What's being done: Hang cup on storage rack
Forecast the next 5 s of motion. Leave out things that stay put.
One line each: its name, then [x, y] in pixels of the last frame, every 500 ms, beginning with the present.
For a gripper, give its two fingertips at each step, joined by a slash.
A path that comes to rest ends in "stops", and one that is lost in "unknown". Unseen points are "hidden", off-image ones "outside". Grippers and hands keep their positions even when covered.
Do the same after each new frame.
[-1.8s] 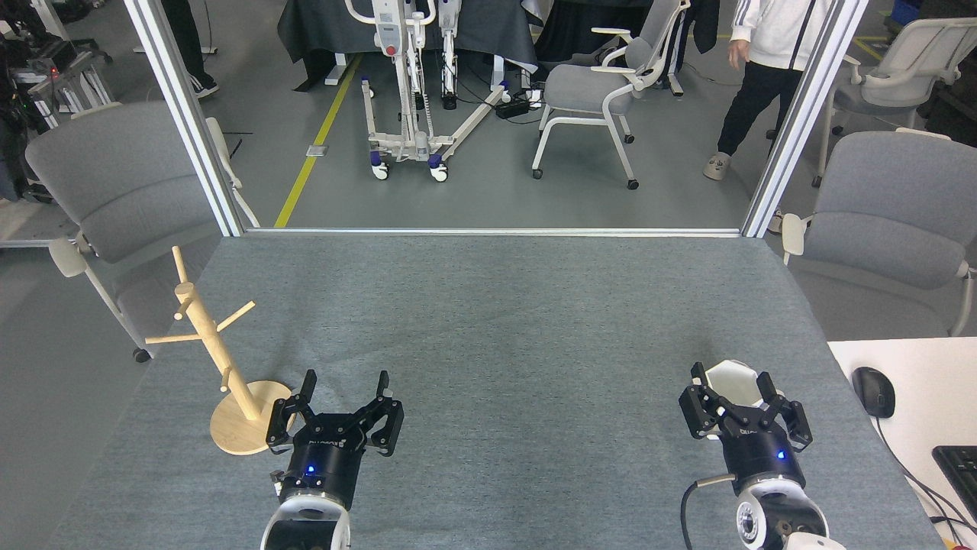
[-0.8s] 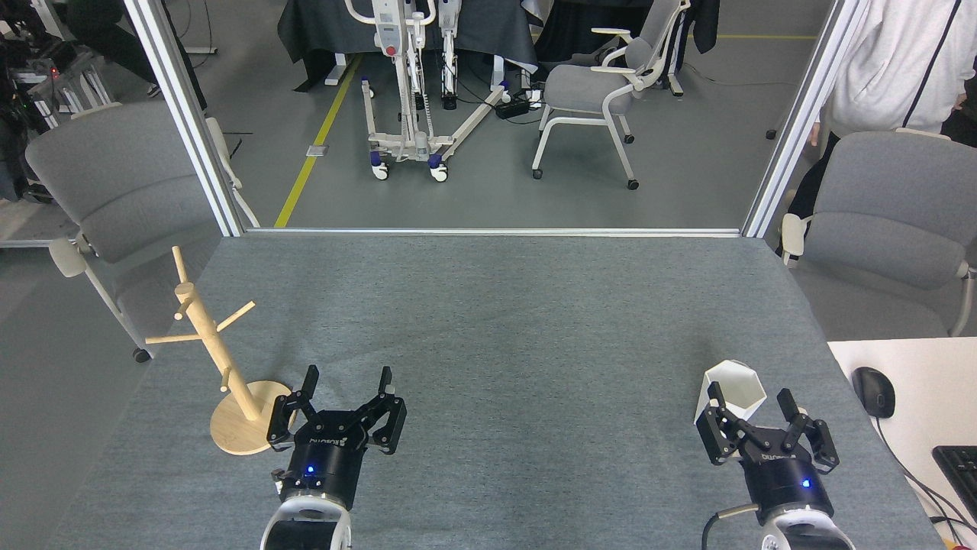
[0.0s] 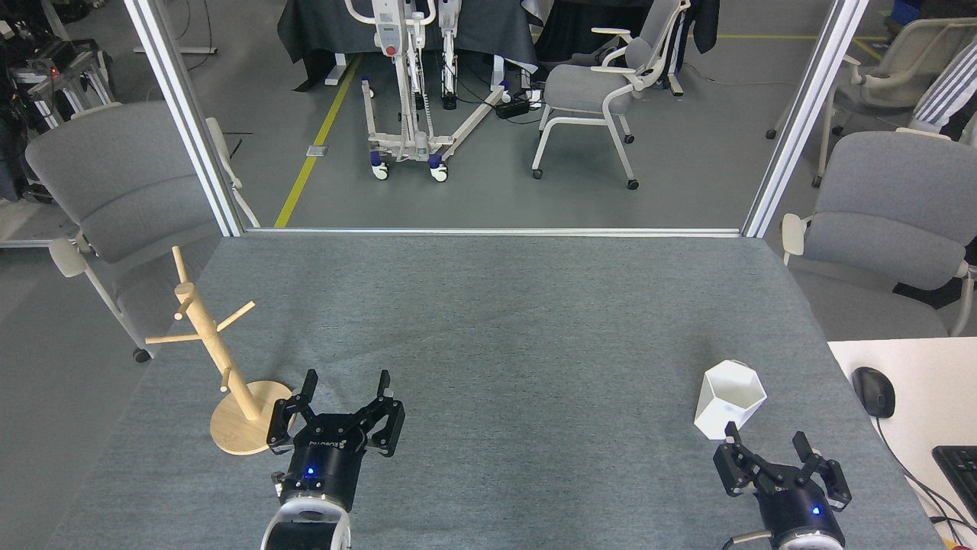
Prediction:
white hexagonal cup: [730, 399] [730, 399] [730, 399] [730, 399] [730, 399] [731, 397] [745, 360] [742, 298] [657, 285] [562, 307] [537, 322]
robot's left gripper: [307, 368]/[373, 366] [308, 367]/[375, 365] [308, 369]/[375, 367] [307, 366]/[374, 364] [312, 367]/[380, 366] [312, 368]/[379, 366] [312, 369]/[379, 368] [312, 369]/[380, 368] [356, 360]/[421, 373] [430, 341]/[488, 370] [478, 321]/[530, 357]
robot's right gripper: [792, 436]/[730, 429] [775, 422]/[715, 415] [766, 413]/[706, 406] [767, 396]/[708, 389] [764, 388]/[706, 380] [752, 386]/[705, 381] [743, 366]/[722, 364] [789, 268]/[766, 264] [641, 276]/[618, 271] [563, 304]/[539, 301] [548, 313]/[524, 311]

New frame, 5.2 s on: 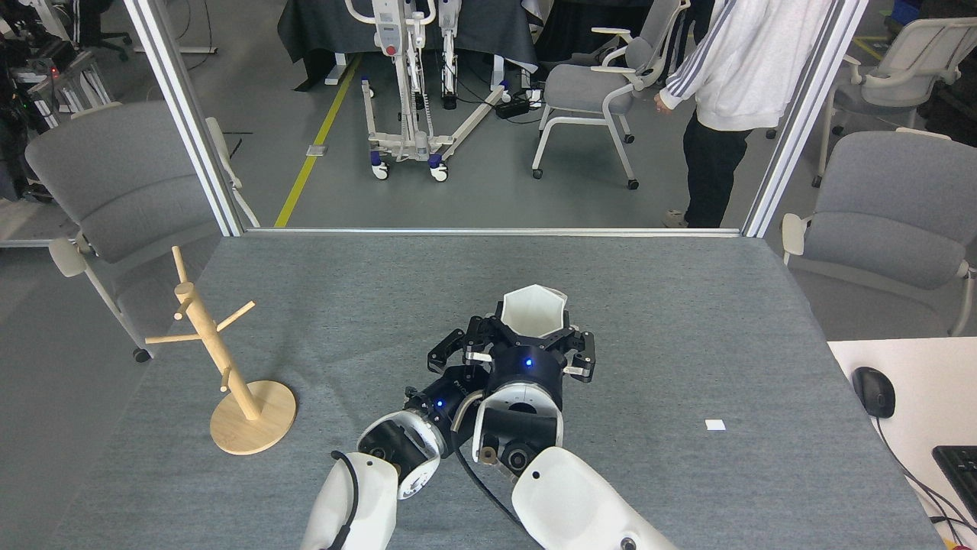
white hexagonal cup: [533, 322] [522, 328] [519, 333] [518, 331] [481, 363] [349, 421] [161, 421] [82, 388] [113, 361] [150, 365] [175, 378]
robot's left gripper: [498, 322]/[547, 362] [509, 309]/[553, 343] [536, 325]/[536, 325] [533, 328]/[533, 328] [512, 366]/[512, 366] [357, 442]/[357, 442] [119, 449]/[119, 449] [72, 361]/[72, 361] [115, 346]/[115, 346] [153, 346]/[153, 346] [137, 367]/[207, 377]
robot's right gripper: [544, 314]/[520, 311] [533, 320]/[510, 317] [539, 334]/[483, 324] [544, 316]/[475, 304] [591, 256]/[523, 242] [748, 337]/[687, 335] [767, 390]/[702, 388] [762, 385]/[696, 382] [754, 365]/[689, 361] [757, 353]/[693, 349] [761, 357]/[696, 352]

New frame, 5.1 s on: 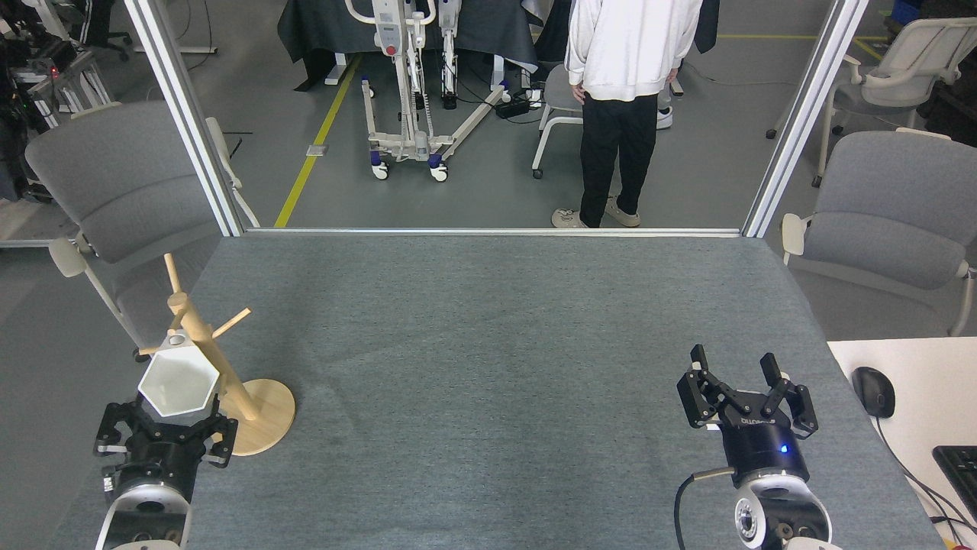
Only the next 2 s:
robot's left gripper: [135, 378]/[207, 387] [133, 391]/[206, 398] [157, 426]/[226, 432] [296, 398]/[358, 405] [323, 333]/[388, 337]

